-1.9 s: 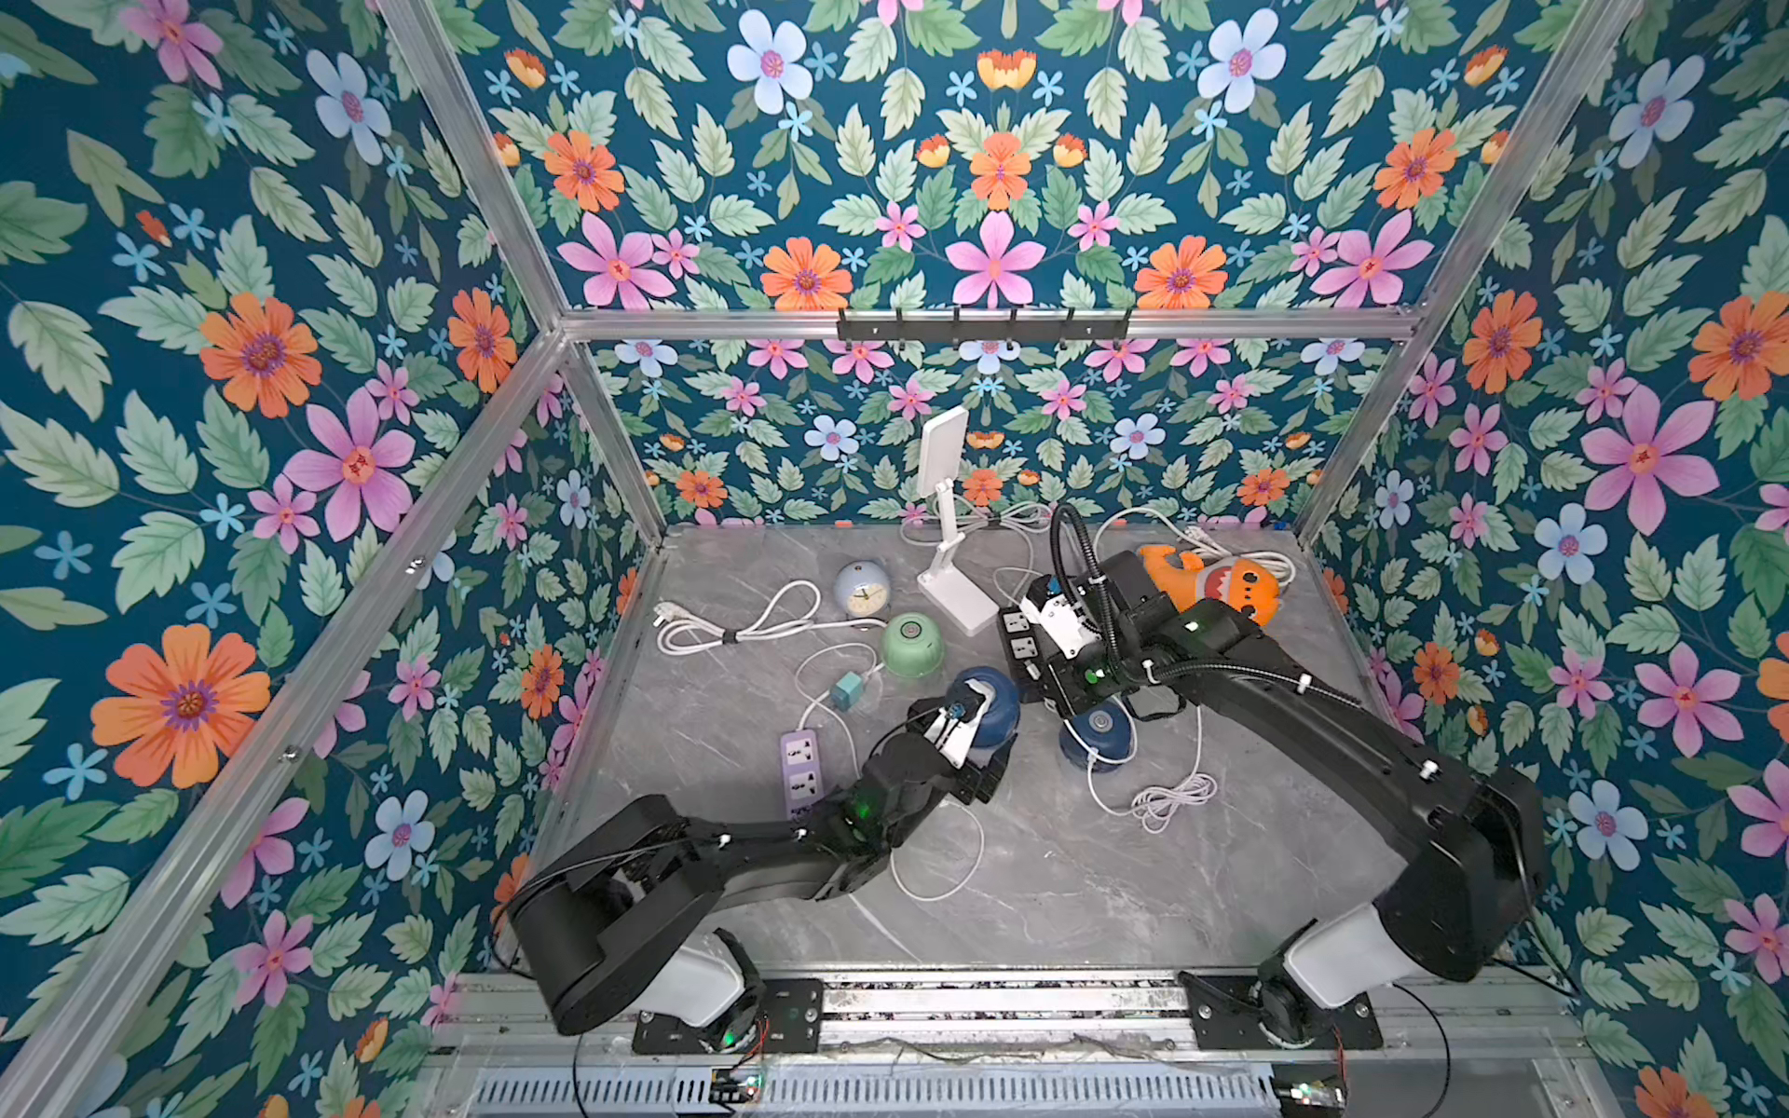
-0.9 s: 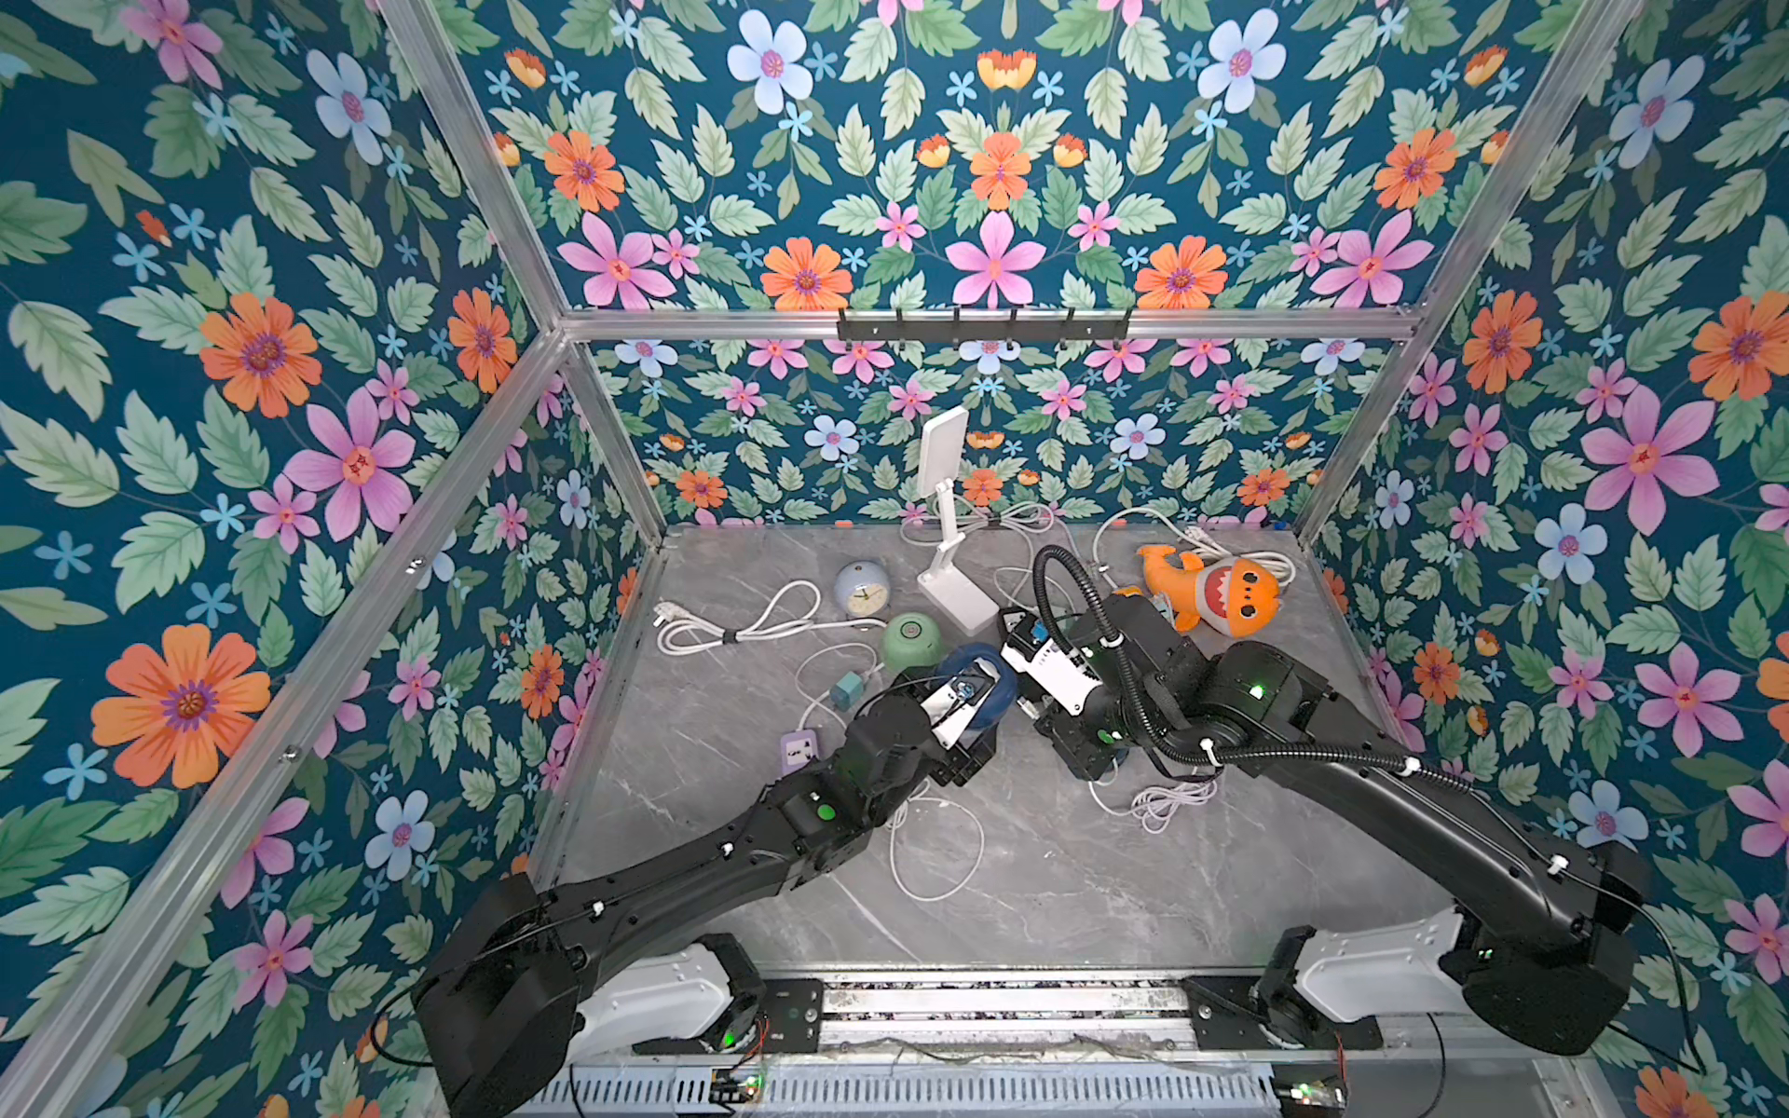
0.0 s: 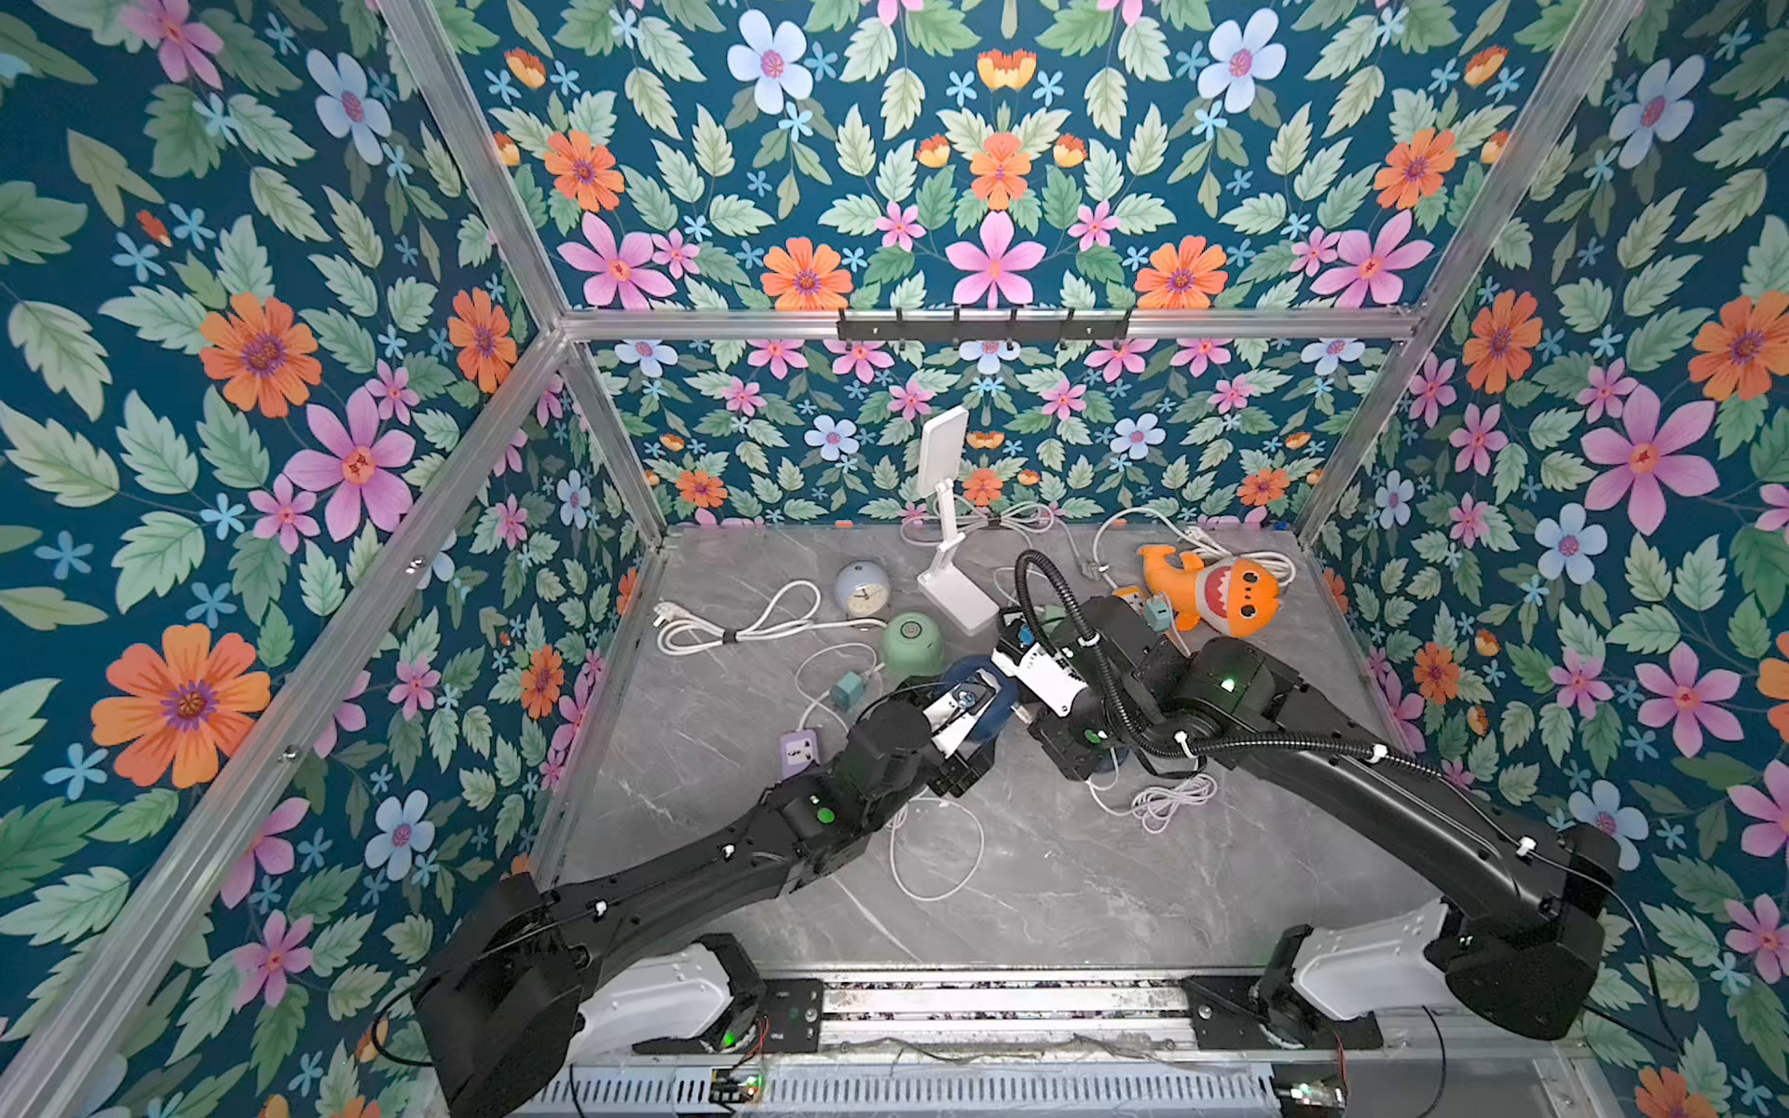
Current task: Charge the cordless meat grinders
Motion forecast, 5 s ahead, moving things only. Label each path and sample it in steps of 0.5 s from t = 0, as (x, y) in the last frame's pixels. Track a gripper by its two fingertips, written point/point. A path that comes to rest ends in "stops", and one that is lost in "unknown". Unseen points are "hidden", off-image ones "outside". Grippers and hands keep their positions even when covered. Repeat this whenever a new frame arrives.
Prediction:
dark blue meat grinder: (976, 693) (976, 699) (978, 704) (978, 708) (980, 712) (983, 719) (982, 737) (994, 738) stops
robot's left gripper: (947, 681)/(995, 732) (948, 685)/(995, 736) (952, 692)/(999, 745) (953, 700)/(1001, 751) (952, 704)/(1001, 755) (960, 713)/(1009, 763) (952, 732)/(1000, 780) (967, 718)/(1016, 755) (977, 724)/(1034, 761) (962, 750)/(1023, 791) (894, 738)/(961, 754)
robot's right gripper: (1032, 732)/(1033, 730) (1029, 737)/(1030, 735) (1029, 741)/(1031, 739) (1032, 741)/(1033, 740) (1028, 745)/(1029, 743) (1039, 750)/(1040, 748) (1020, 738)/(1035, 718) (1060, 724)/(1104, 683) (1065, 698)/(1115, 662) (1040, 648)/(1092, 621) (1050, 605)/(1087, 603)

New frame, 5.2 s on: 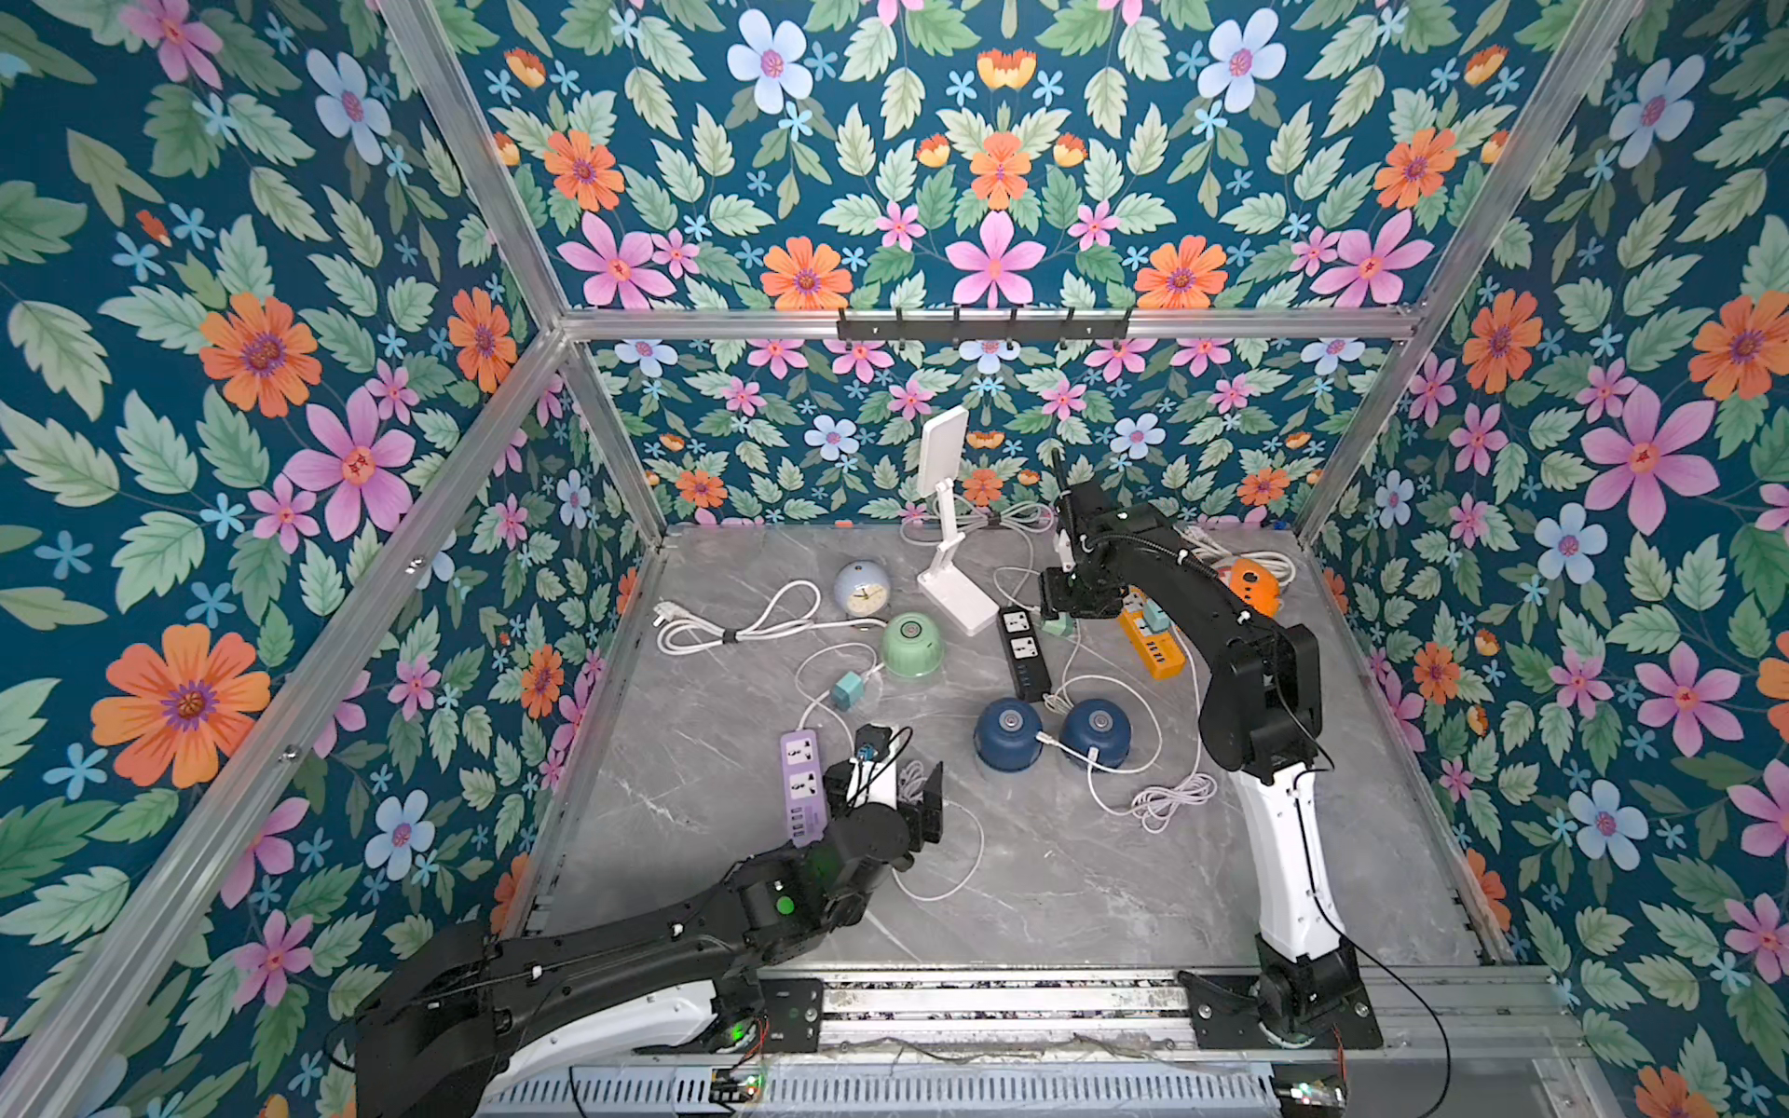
light green charger plug: (1057, 620) (1057, 620) (1057, 620) (1057, 620) hidden hidden hidden hidden (1012, 618) stops
robot's left gripper: (873, 754)/(940, 767) (869, 765)/(936, 779) (873, 765)/(939, 780) (875, 753)/(943, 765) (891, 663)/(957, 668) (988, 604)/(1033, 594) (1005, 658)/(1047, 645) (978, 683)/(1021, 676) (981, 650)/(1036, 676) (994, 617)/(1042, 634) (1005, 604)/(1038, 613)
robot's right gripper: (1046, 615)/(1083, 613) (1046, 618)/(1083, 619) (1045, 624)/(1080, 626) (1055, 622)/(1076, 624) (1061, 607)/(1087, 610) (1054, 642)/(1081, 639) (1033, 654)/(1059, 649) (1037, 641)/(1063, 640) (1012, 613)/(1033, 626) stops

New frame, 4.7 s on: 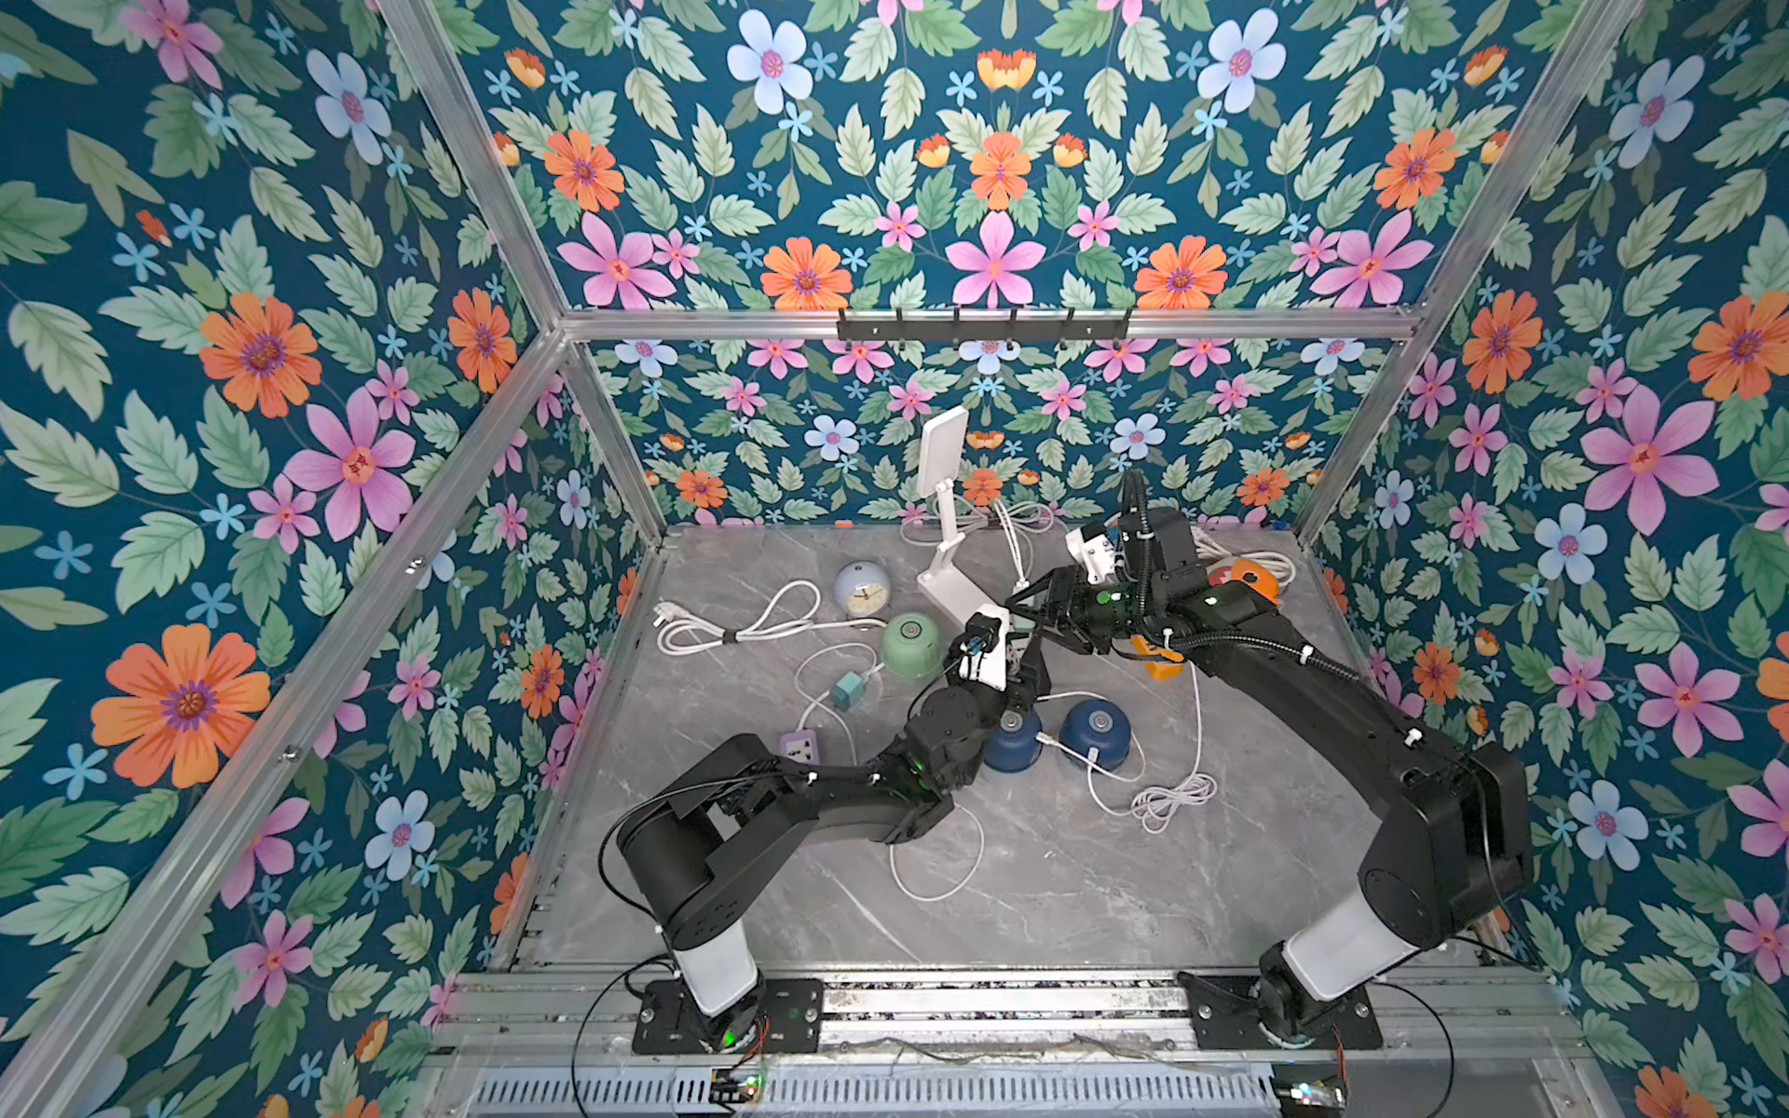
light green charger plug: (1015, 618) (1005, 610) (994, 600) (1004, 614) (1029, 650) (1029, 659) (1029, 662) (1026, 665) (1024, 664) (1022, 652) (1022, 637)
robot's left gripper: (995, 613)/(1039, 626) (1012, 604)/(1033, 610) (994, 607)/(1015, 614) (1005, 608)/(1019, 620) (1031, 651)/(1038, 666) (1033, 655)/(1038, 669) (1035, 658)/(1038, 671) (1032, 664)/(1035, 674) (1028, 660)/(1031, 671) (1027, 656)/(1030, 667) (1026, 629)/(1029, 638)
robot's right gripper: (1008, 605)/(1026, 622) (1007, 608)/(1025, 626) (1047, 588)/(1072, 614) (1081, 632)/(1097, 632) (1059, 651)/(1068, 642) (1041, 665)/(1048, 656) (1034, 657)/(1037, 652) (1033, 656)/(1034, 653) (1036, 653)/(1038, 649) (1037, 648)/(1045, 643) (1039, 670)/(1044, 664)

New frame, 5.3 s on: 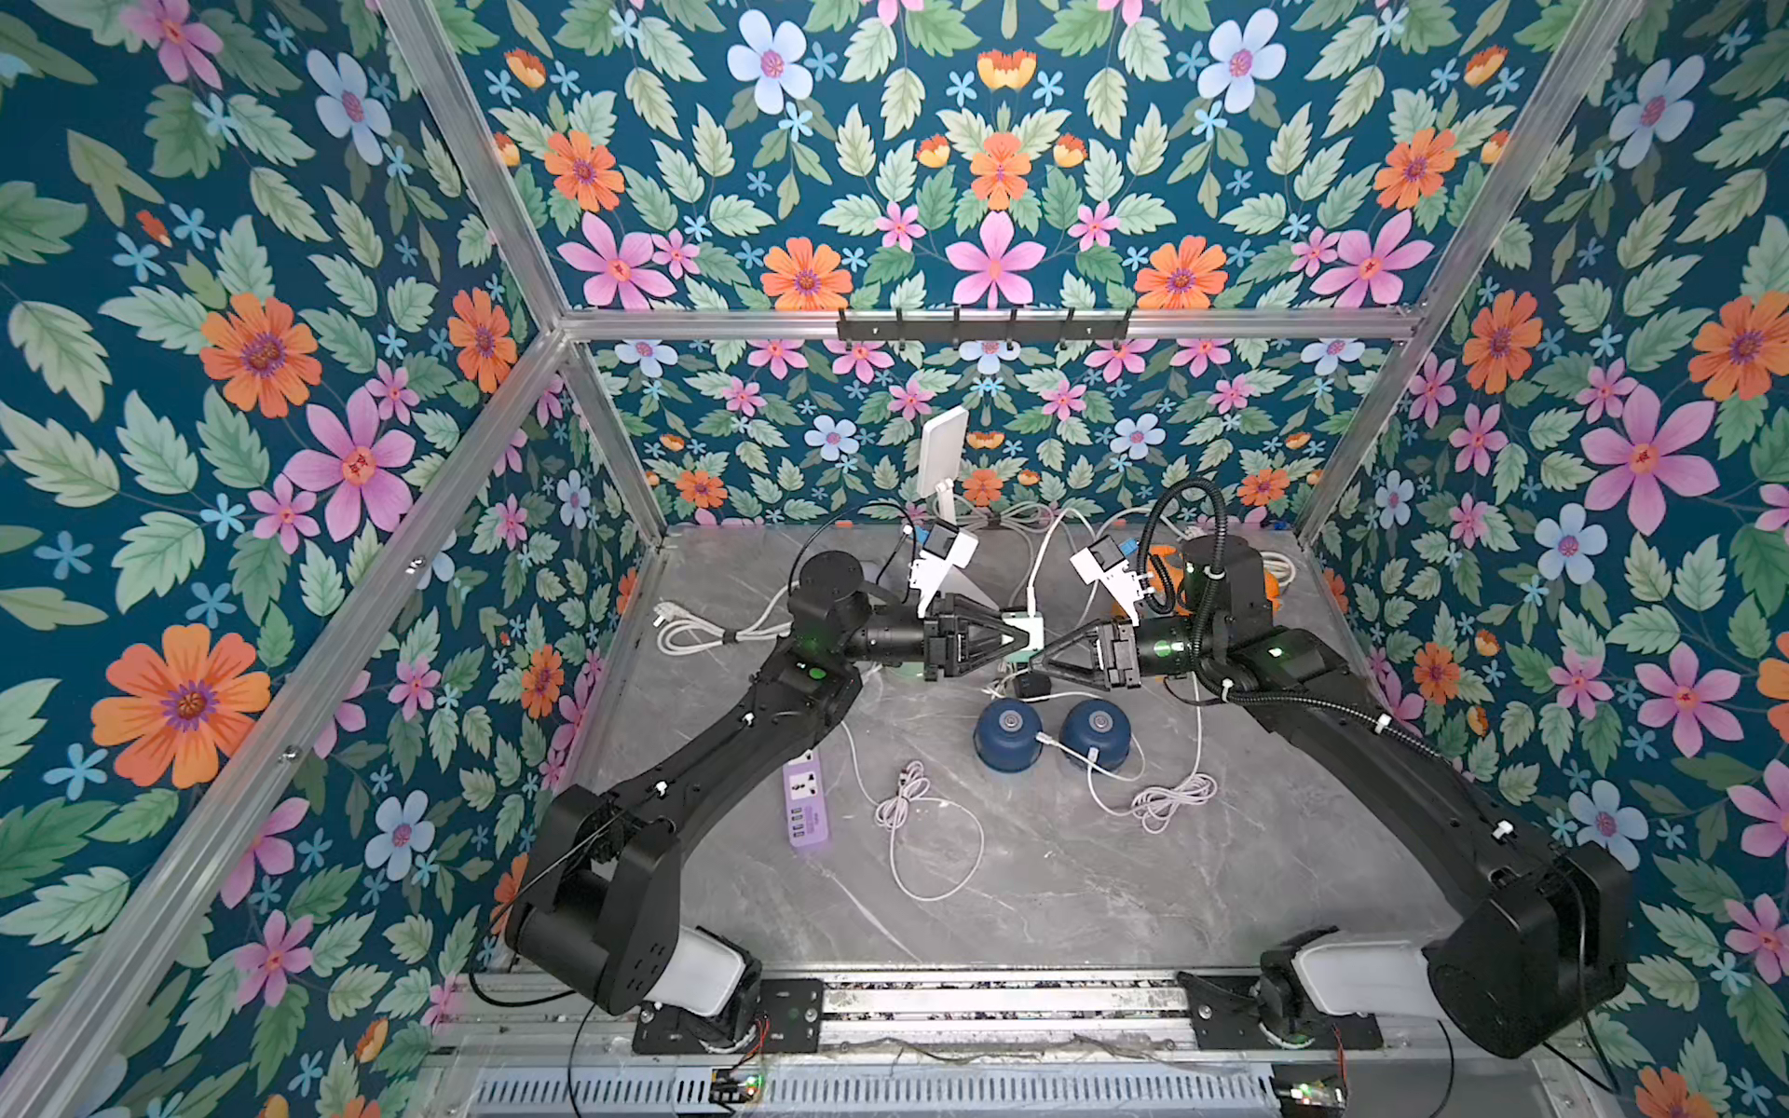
light green charger plug: (1023, 634) (1023, 633) (1024, 630) (1031, 621) (1032, 626) (1033, 631) (1027, 662) (1015, 695) (1011, 702) (1012, 688) (1010, 687)
robot's left gripper: (1026, 628)/(1028, 637) (1028, 632)/(1029, 639) (1024, 637)/(1028, 649) (1025, 629)/(1026, 635) (1028, 628)/(1028, 634) (1026, 640)/(1026, 646) (1015, 667)/(1019, 675) (993, 718)/(996, 729) (998, 706)/(1001, 718) (1006, 692)/(1008, 703) (1007, 695)/(1009, 705)
robot's right gripper: (1031, 661)/(1035, 656) (1023, 657)/(1025, 655) (1028, 646)/(1029, 644) (1029, 641)/(1030, 639) (1030, 643)/(1035, 637) (1039, 647)/(1044, 644) (1106, 695)/(1122, 664) (1052, 609)/(1064, 586) (1042, 662)/(1045, 650) (1019, 691)/(1024, 680) (1011, 693)/(1013, 689)

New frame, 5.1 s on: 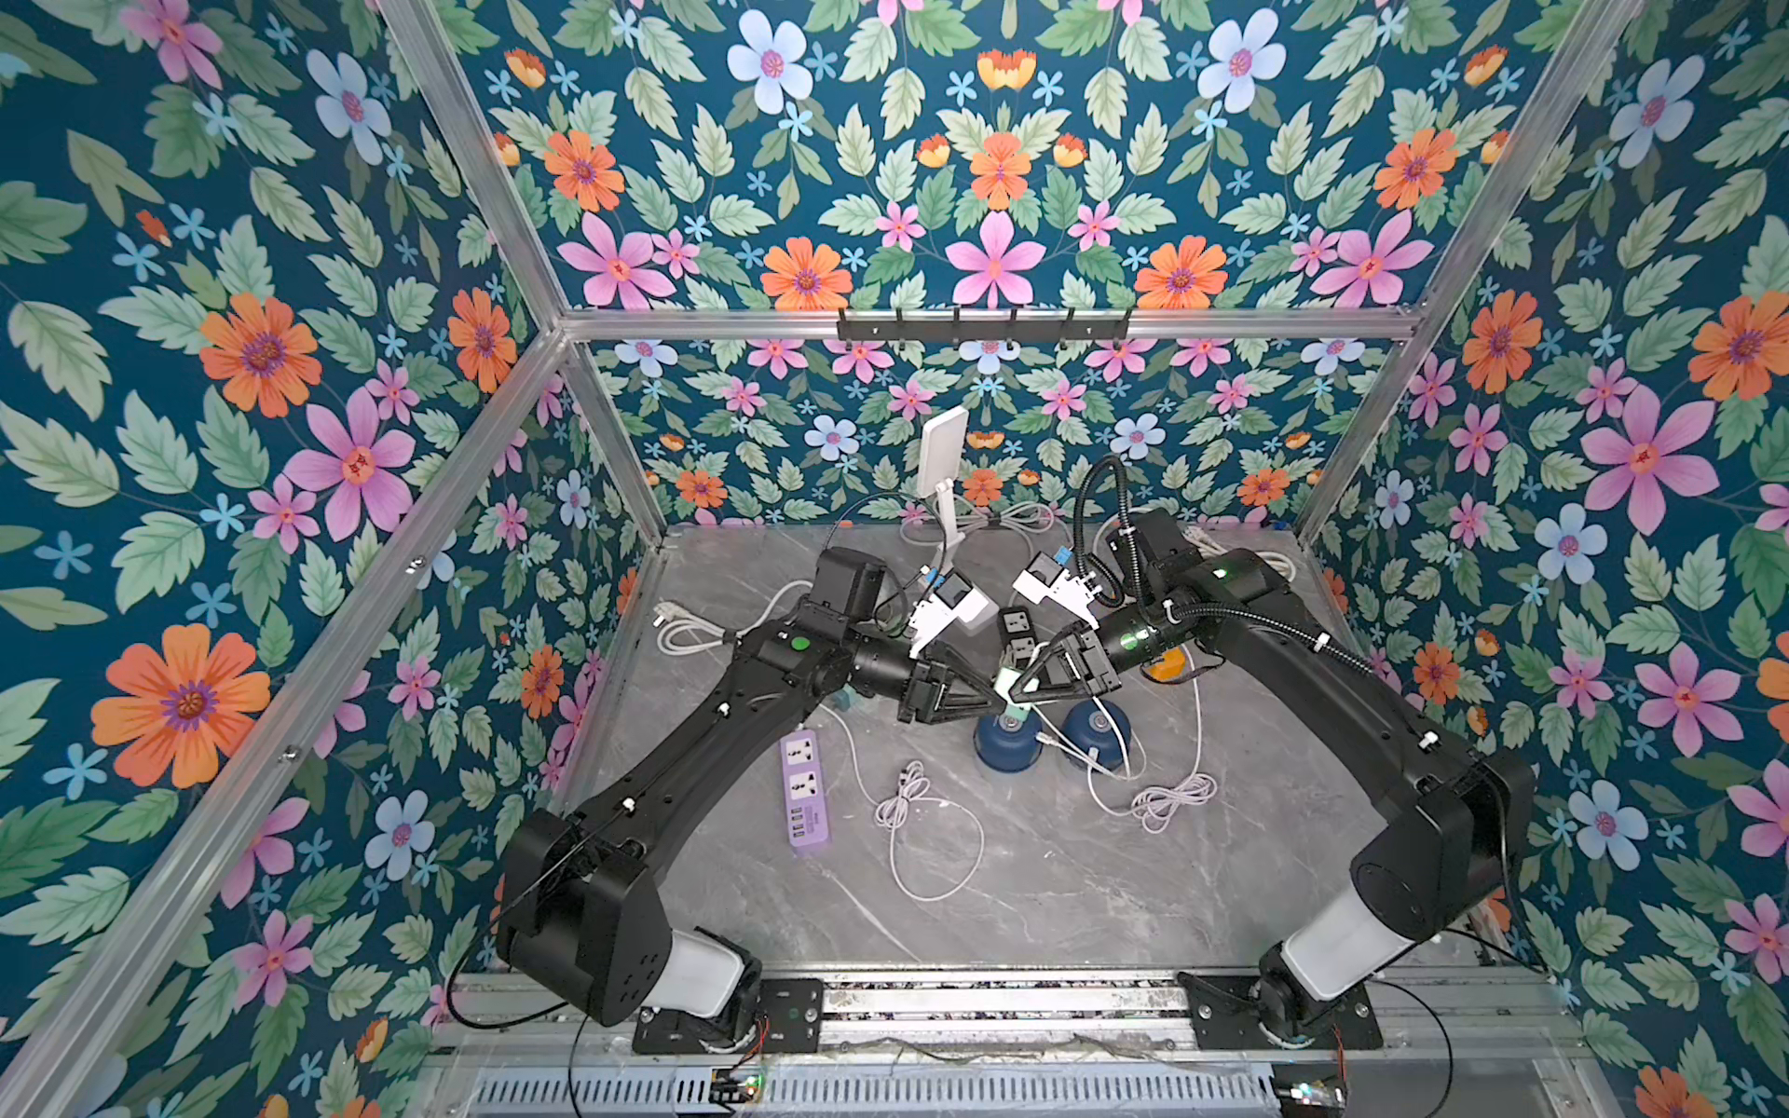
black power strip: (1023, 651) (1023, 651) (1023, 651) (1023, 651) (1022, 651) (1018, 649) (1017, 648) (1025, 646) (1059, 643) (1094, 645) (1095, 650)
robot's left gripper: (1006, 698)/(1008, 707) (912, 632)/(943, 643) (858, 687)/(916, 696) (839, 690)/(899, 692) (843, 690)/(902, 691) (840, 690)/(899, 689) (839, 688)/(898, 686) (840, 686)/(898, 682) (829, 681)/(889, 670) (824, 688)/(884, 674) (819, 692)/(880, 676)
robot's right gripper: (1011, 692)/(1012, 689) (1029, 664)/(1037, 662) (1041, 622)/(1054, 620) (1032, 628)/(1045, 627) (1031, 632)/(1044, 631) (1025, 634)/(1038, 632) (1024, 639)/(1038, 638) (1026, 648)/(1040, 646) (1092, 632)/(1106, 632) (1098, 639)/(1112, 639) (1094, 616)/(1131, 621)

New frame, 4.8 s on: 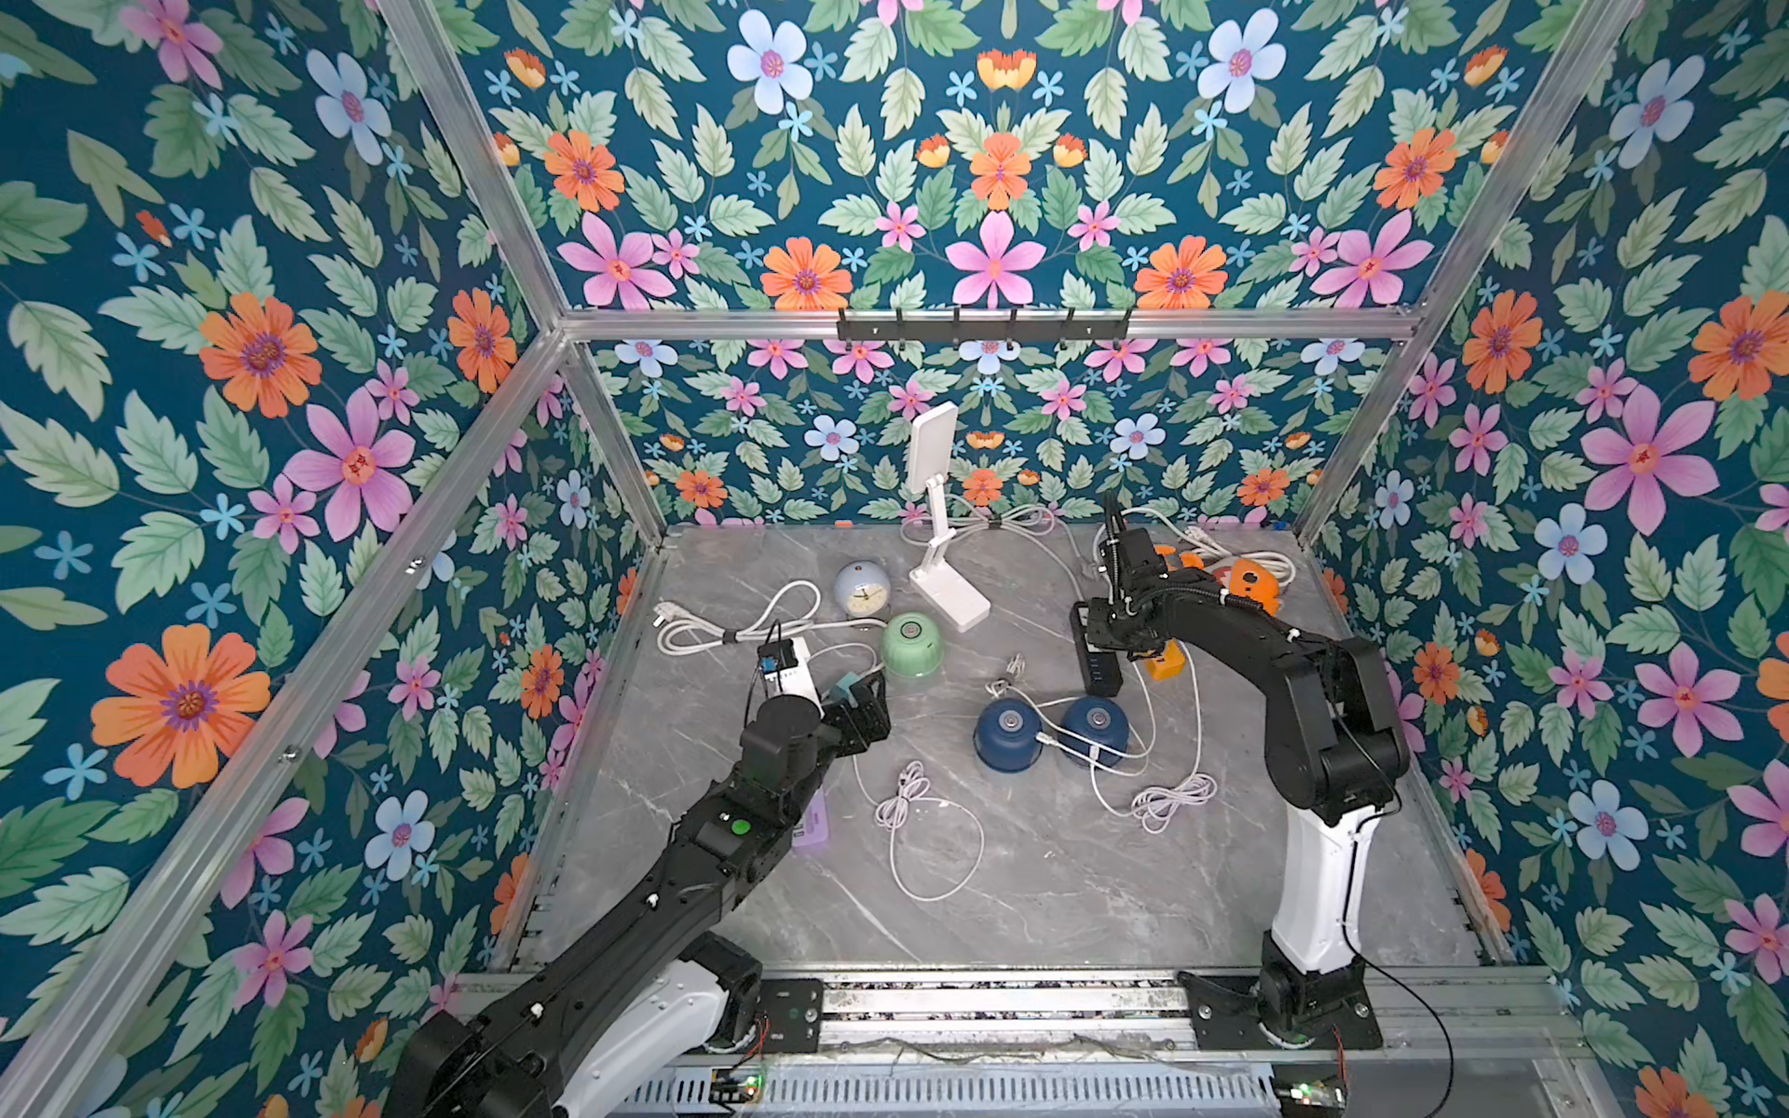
white looped charging cable: (928, 830) (928, 830) (928, 830) (928, 830) (928, 830) (931, 830) (934, 818) (930, 794) (926, 779) stops
robot's left gripper: (820, 691)/(881, 676) (811, 699)/(876, 678) (823, 725)/(865, 712) (883, 770)/(908, 766) (898, 770)/(914, 767) (899, 775)/(912, 773) (907, 752)/(911, 752) (916, 697)/(919, 696) (916, 666)/(918, 664) stops
robot's right gripper: (1100, 634)/(1119, 636) (1094, 606)/(1134, 611) (1116, 569)/(1150, 571) (1044, 692)/(1070, 683) (1043, 725)/(1067, 716) (1039, 722)/(1063, 714) (1043, 717)/(1066, 709) (993, 716)/(1019, 706) (966, 698)/(993, 690) (962, 684)/(983, 678) (914, 691)/(937, 681)

